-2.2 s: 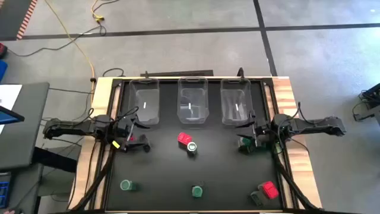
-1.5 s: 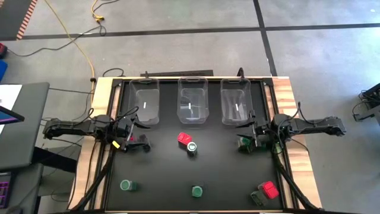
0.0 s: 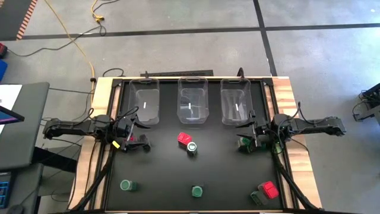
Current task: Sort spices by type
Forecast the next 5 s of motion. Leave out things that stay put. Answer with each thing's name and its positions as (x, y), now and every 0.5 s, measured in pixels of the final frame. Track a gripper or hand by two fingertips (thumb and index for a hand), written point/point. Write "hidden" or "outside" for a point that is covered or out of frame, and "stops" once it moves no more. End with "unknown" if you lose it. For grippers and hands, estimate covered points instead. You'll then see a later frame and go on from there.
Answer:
robot's left gripper: (150, 131)/(146, 145) (150, 131)/(146, 145) (151, 128)/(147, 141) (145, 108)/(148, 119) (137, 92)/(144, 102) (135, 76)/(146, 86) (125, 98)/(138, 101) (122, 130)/(137, 131) (119, 141)/(134, 140) stops

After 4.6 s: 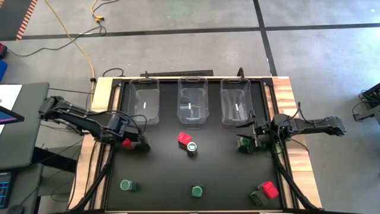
spice tin with red lid: (130, 141) (129, 141) (132, 141) (132, 142) (132, 142) (131, 141) (130, 141) (128, 139) (127, 128) (133, 106) (141, 93)
robot's left gripper: (118, 142)/(132, 141) (119, 138)/(132, 138) (123, 137)/(136, 137) (123, 138)/(136, 138) (123, 139)/(135, 139) (125, 139)/(134, 140) (125, 139)/(133, 139) (122, 136)/(131, 137) (121, 127)/(130, 129) (128, 96)/(135, 99) (142, 84)/(145, 91)

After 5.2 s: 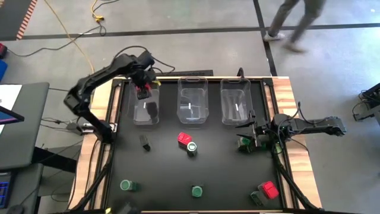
hand on the left: outside (102, 210)/(94, 208) (103, 207)/(95, 203) (103, 206)/(96, 202) (103, 207)/(97, 203) (104, 208)/(98, 206) (104, 209)/(99, 207) (106, 207)/(99, 207) (108, 204)/(99, 207) outside outside
robot's left gripper: (145, 86)/(146, 93) (149, 86)/(149, 93) (148, 88)/(147, 95) (148, 86)/(147, 94) (148, 85)/(148, 92) (148, 84)/(147, 92) (147, 84)/(147, 92) (147, 83)/(147, 92) (144, 79)/(144, 88) (142, 84)/(146, 92) (154, 100)/(160, 109)

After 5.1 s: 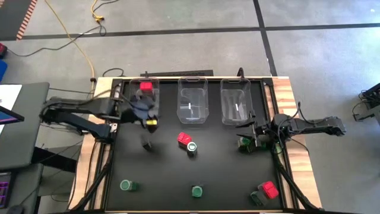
spice bottle with green cap: (244, 143) (244, 143) (244, 143) (244, 143) (244, 143) (244, 143) (244, 143) (244, 143) (243, 140) (240, 121) (237, 103)
robot's left gripper: (156, 105)/(162, 115) (163, 121)/(168, 131) (172, 124)/(174, 135) (155, 116)/(156, 128) (146, 122)/(145, 134) (146, 126)/(144, 138) (145, 127)/(144, 139) (145, 127)/(144, 138) (145, 127)/(144, 138) stops
robot's right gripper: (236, 135)/(235, 127) (237, 134)/(235, 127) (238, 125)/(237, 118) (204, 124)/(205, 116) (191, 128)/(194, 120) (212, 130)/(223, 121) (234, 132)/(248, 126) (238, 138)/(252, 136) (237, 142)/(249, 140) (237, 143)/(244, 141) (233, 106)/(239, 102)

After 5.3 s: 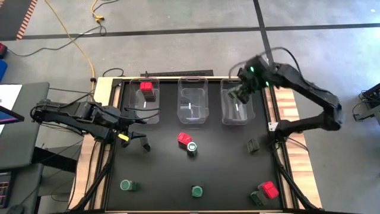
spice bottle with green cap: (235, 92) (231, 88) stops
robot's right gripper: (236, 93)/(240, 88) (234, 95)/(235, 89) (229, 94)/(229, 88) (230, 92)/(229, 86) (229, 92)/(229, 85) (228, 91)/(228, 84) (227, 90)/(227, 83) (228, 91)/(228, 84) (227, 90)/(227, 83) stops

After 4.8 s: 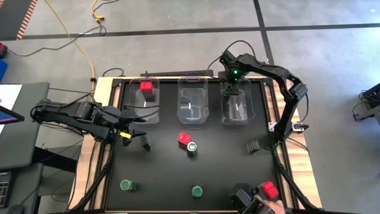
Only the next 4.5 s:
hand on the right: (262, 201)/(271, 202) (276, 209)/(283, 207) outside outside outside outside outside outside outside outside
robot's left gripper: (146, 122)/(146, 133) (146, 122)/(146, 133) (146, 122)/(146, 133) (146, 122)/(146, 133) (146, 122)/(146, 133) (146, 122)/(146, 133) (146, 122)/(147, 133) (163, 131)/(164, 143) (181, 150)/(183, 163) (184, 161)/(191, 172)
robot's right gripper: (227, 91)/(227, 82) (228, 87)/(229, 76) (236, 92)/(245, 86) (244, 122)/(256, 120) (252, 140)/(265, 138) (250, 156)/(263, 154) (253, 167)/(266, 163) (237, 164)/(245, 156) (237, 173)/(242, 161) (238, 175)/(243, 163)

